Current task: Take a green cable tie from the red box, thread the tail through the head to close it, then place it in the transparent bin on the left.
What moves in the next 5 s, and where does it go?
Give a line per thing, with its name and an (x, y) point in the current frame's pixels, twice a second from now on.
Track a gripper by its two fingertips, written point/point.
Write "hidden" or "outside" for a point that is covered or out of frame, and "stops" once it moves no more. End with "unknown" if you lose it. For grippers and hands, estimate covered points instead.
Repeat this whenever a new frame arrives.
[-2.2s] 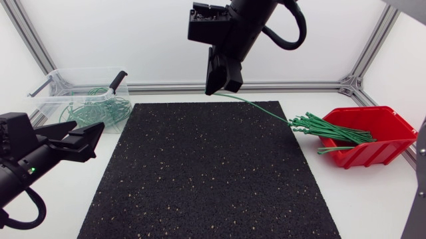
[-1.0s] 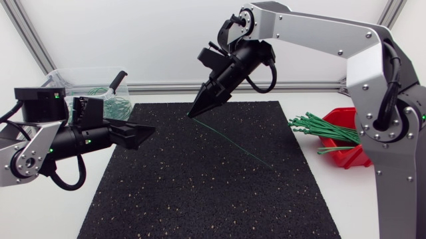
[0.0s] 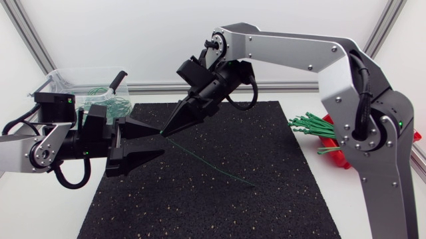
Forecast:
green cable tie: (207, 163) (202, 167) (196, 170) (196, 167) (195, 165) (194, 167) (192, 169) (189, 171) (186, 171) (183, 156) (200, 165)
robot's left gripper: (161, 132)/(165, 154) (165, 135)/(163, 160) (170, 141)/(162, 166) (167, 143)/(161, 161) (162, 144)/(159, 154) (160, 147)/(159, 151) (159, 149)/(159, 149) (160, 146)/(160, 146) (161, 143)/(161, 143) (164, 126)/(164, 126) (185, 133)/(185, 133)
robot's right gripper: (161, 137)/(161, 136) (157, 139)/(156, 138) (150, 139)/(149, 138) (146, 136)/(145, 135) (144, 140)/(144, 139) (146, 143)/(145, 142) (147, 141)/(146, 140) (165, 137)/(162, 131) (178, 139)/(178, 125) (184, 139)/(186, 119) (192, 148)/(200, 128)

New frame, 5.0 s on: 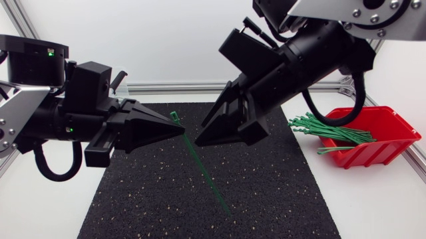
green cable tie: (200, 165) (206, 172) (206, 165) (206, 160) (202, 149) (207, 148) (206, 153) (207, 152) stops
robot's left gripper: (185, 133)/(185, 133) (186, 136)/(186, 136) (182, 120)/(182, 120) (184, 119)/(184, 119) (186, 101)/(185, 103) (187, 94)/(188, 94) (191, 89)/(192, 89) (193, 88)/(193, 88) (195, 89)/(195, 88) stops
robot's right gripper: (192, 148)/(200, 128) (182, 147)/(189, 134) (182, 142)/(184, 139) (183, 140)/(183, 140) (181, 116)/(181, 116) (189, 113)/(189, 113) (188, 113)/(188, 113) (190, 112)/(190, 112) (191, 113)/(191, 113) stops

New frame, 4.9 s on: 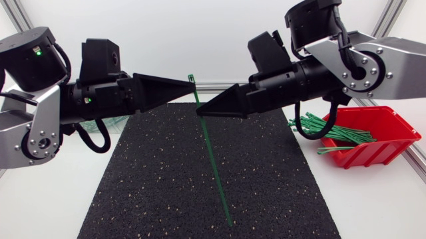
green cable tie: (211, 152) (207, 153) (202, 151) (190, 143) (177, 147) (176, 137) (175, 143) (173, 145) (171, 150) (169, 157) (168, 159)
robot's left gripper: (197, 88)/(197, 88) (197, 88)/(198, 88) (197, 88)/(197, 88) (184, 83)/(184, 83) (174, 90)/(174, 90) (177, 86)/(177, 86) (181, 95)/(181, 95) (180, 96)/(180, 96) (182, 107)/(182, 107) (185, 110)/(185, 110) (186, 111)/(186, 111)
robot's right gripper: (194, 112)/(194, 112) (192, 115)/(192, 115) (187, 116)/(187, 116) (201, 120)/(207, 116) (208, 139)/(221, 121) (213, 152)/(218, 125) (201, 154)/(198, 124) (190, 167)/(178, 140) (180, 159)/(164, 139) (175, 173)/(158, 159) (162, 193)/(148, 185)

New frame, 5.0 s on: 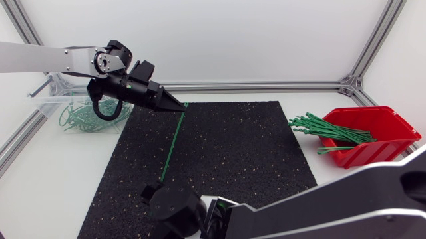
green cable tie: (168, 159) (166, 162) (166, 162) (165, 162) (163, 166) (160, 170) (157, 173) stops
robot's left gripper: (186, 111)/(186, 111) (186, 115)/(186, 115) (187, 116)/(187, 116) (187, 114)/(187, 114) (182, 118)/(182, 118) (182, 122)/(182, 122) (183, 125)/(183, 125) (185, 126)/(185, 126) (184, 123)/(184, 123) stops
robot's right gripper: (162, 193)/(148, 185) (160, 199)/(149, 193) (150, 199)/(144, 197) (140, 205)/(136, 203) (132, 201)/(132, 201) (131, 197)/(131, 197) (142, 201)/(132, 195) (167, 177)/(156, 167) (158, 173)/(153, 168) (149, 182)/(149, 181) (141, 197)/(140, 196)

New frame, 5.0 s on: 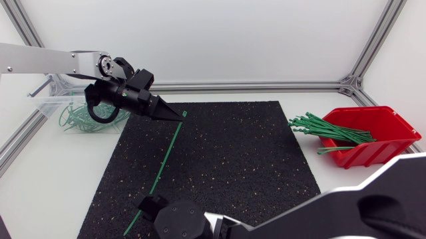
green cable tie: (159, 175) (160, 175) (162, 176) (167, 169) (175, 169) (173, 172) (160, 173) (161, 171) (167, 176) stops
robot's left gripper: (184, 120)/(184, 120) (183, 120)/(183, 120) (183, 120)/(183, 120) (183, 118)/(183, 118) (182, 119)/(182, 119) (184, 124)/(184, 124) (178, 120)/(178, 120) (182, 123)/(182, 123) (197, 130)/(197, 130) (197, 129)/(197, 129) (194, 128)/(194, 128)
robot's right gripper: (141, 197)/(140, 196) (139, 209)/(139, 209) (141, 211)/(141, 211) (152, 190)/(152, 190) (162, 191)/(162, 191) (176, 218)/(172, 204) (187, 221)/(174, 189) (211, 205)/(199, 173) (184, 180)/(173, 152) (172, 181)/(163, 168) (158, 195)/(154, 191)

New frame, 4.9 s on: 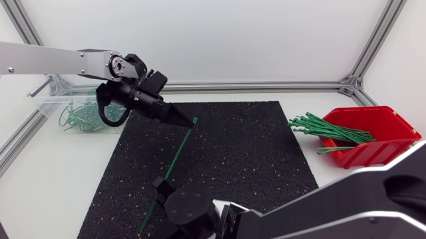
green cable tie: (167, 176) (166, 177) (163, 177) (164, 178) (164, 179) (169, 174) (177, 167) (183, 160) (184, 155) (185, 151) (182, 150)
robot's left gripper: (194, 128)/(194, 128) (193, 129)/(193, 129) (194, 129)/(194, 129) (196, 129)/(196, 129) (195, 130)/(195, 130) (194, 121)/(194, 121) (190, 125)/(190, 125) (188, 130)/(188, 130) (188, 125)/(188, 125) (191, 125)/(191, 125) (193, 116)/(193, 116)
robot's right gripper: (160, 192)/(156, 187) (152, 202)/(149, 199) (145, 205)/(142, 203) (138, 213)/(135, 210) (137, 210)/(136, 209) (144, 176)/(144, 176) (162, 186)/(162, 186) (176, 190)/(176, 190) (182, 175)/(182, 175) (172, 157)/(172, 157) (167, 157)/(167, 157)

